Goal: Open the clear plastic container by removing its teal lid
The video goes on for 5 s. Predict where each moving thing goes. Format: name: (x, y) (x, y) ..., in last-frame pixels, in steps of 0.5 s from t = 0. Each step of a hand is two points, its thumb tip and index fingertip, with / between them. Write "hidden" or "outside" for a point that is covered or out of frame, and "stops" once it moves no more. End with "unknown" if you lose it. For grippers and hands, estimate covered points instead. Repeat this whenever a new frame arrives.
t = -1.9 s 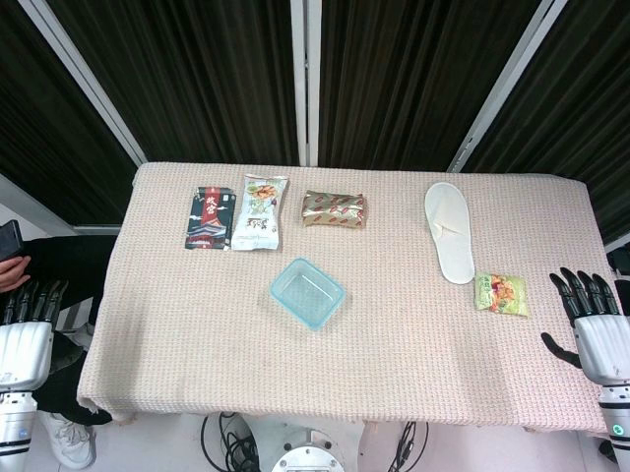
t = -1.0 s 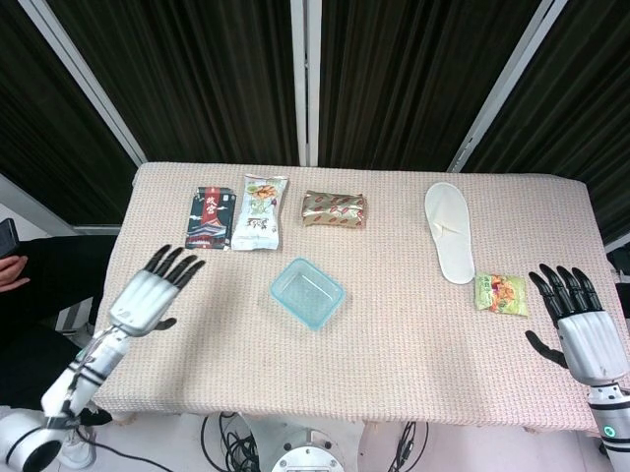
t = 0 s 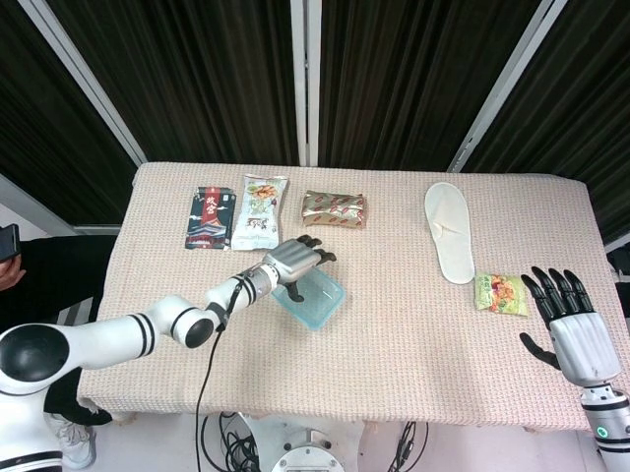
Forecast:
teal plastic lid: (307, 293) (305, 297) (298, 301) (300, 302) (299, 304) (298, 302) (299, 303) (300, 302) (301, 300) (304, 300) (312, 303)
clear plastic container: (307, 295) (305, 298) (299, 302) (300, 303) (299, 305) (298, 303) (299, 304) (300, 303) (301, 301) (304, 301) (312, 304)
left robot hand: (302, 299)/(336, 259) (301, 309)/(321, 264) (289, 314)/(307, 268) (279, 319)/(309, 269) (272, 324)/(308, 270) (270, 325)/(304, 269) (277, 328)/(307, 272) (280, 328)/(308, 272) (280, 329)/(309, 271) (286, 327)/(313, 271) (295, 330)/(323, 275)
right robot hand: (521, 334)/(522, 275) (513, 334)/(513, 276) (507, 333)/(505, 275) (504, 333)/(502, 275) (503, 333)/(500, 275) (502, 332)/(499, 275) (500, 333)/(497, 275) (491, 335)/(485, 279) (485, 336)/(479, 280) (454, 335)/(446, 281) (384, 341)/(369, 291)

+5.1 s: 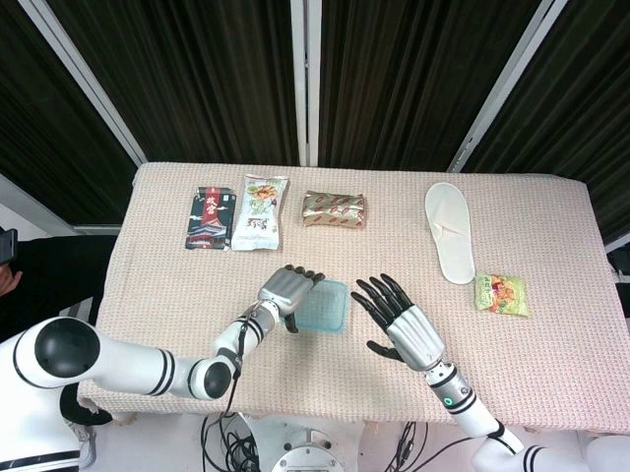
left robot hand: (297, 331)/(325, 276) (300, 333)/(326, 278) (300, 335)/(327, 280) (300, 335)/(326, 280) (300, 334)/(325, 279) (300, 333)/(324, 279) (301, 332)/(324, 278) (301, 333)/(325, 278) (300, 333)/(326, 276) (289, 326)/(316, 268) (269, 312)/(293, 252)
right robot hand: (368, 342)/(351, 293) (349, 341)/(328, 297) (339, 340)/(317, 296) (334, 340)/(312, 296) (333, 337)/(311, 294) (333, 335)/(313, 292) (334, 331)/(315, 291) (334, 326)/(317, 291) (332, 319)/(319, 287) (333, 312)/(323, 283) (333, 303)/(325, 275)

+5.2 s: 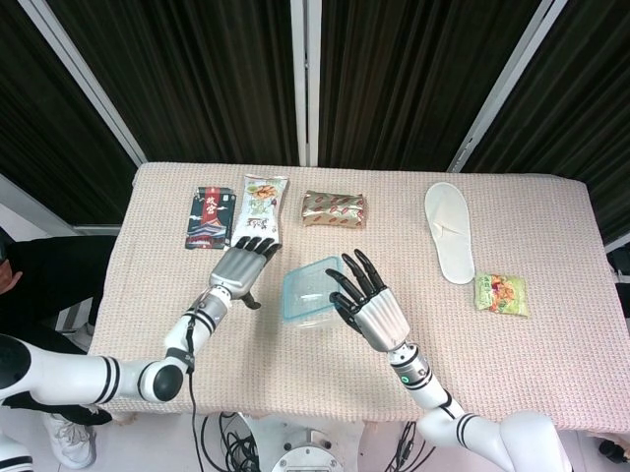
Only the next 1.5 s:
teal plastic lid: (314, 289) (330, 269) (382, 263) (396, 273)
clear plastic container: (316, 300) (327, 312) stops
left robot hand: (260, 306)/(282, 245) (243, 291)/(263, 228) (202, 283)/(208, 216) (150, 290)/(146, 222)
right robot hand: (333, 298)/(326, 270) (349, 282)/(345, 255) (400, 271)/(395, 229) (473, 299)/(470, 244)

